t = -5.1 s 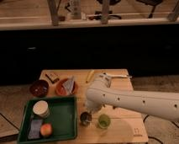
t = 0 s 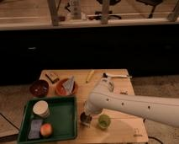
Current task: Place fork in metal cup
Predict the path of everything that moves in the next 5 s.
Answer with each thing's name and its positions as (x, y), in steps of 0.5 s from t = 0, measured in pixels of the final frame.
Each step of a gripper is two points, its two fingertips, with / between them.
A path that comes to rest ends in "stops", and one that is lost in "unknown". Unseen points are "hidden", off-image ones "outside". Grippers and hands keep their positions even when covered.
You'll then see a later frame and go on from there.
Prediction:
robot's right gripper: (89, 117)/(88, 117) (89, 117)/(88, 117) (89, 117)/(88, 117) (89, 117)/(88, 117) (89, 117)/(88, 117) (89, 117)/(88, 117) (89, 117)/(88, 117) (89, 117)/(88, 117) (89, 117)/(88, 116) (89, 117)/(88, 116) (92, 117)/(83, 117)

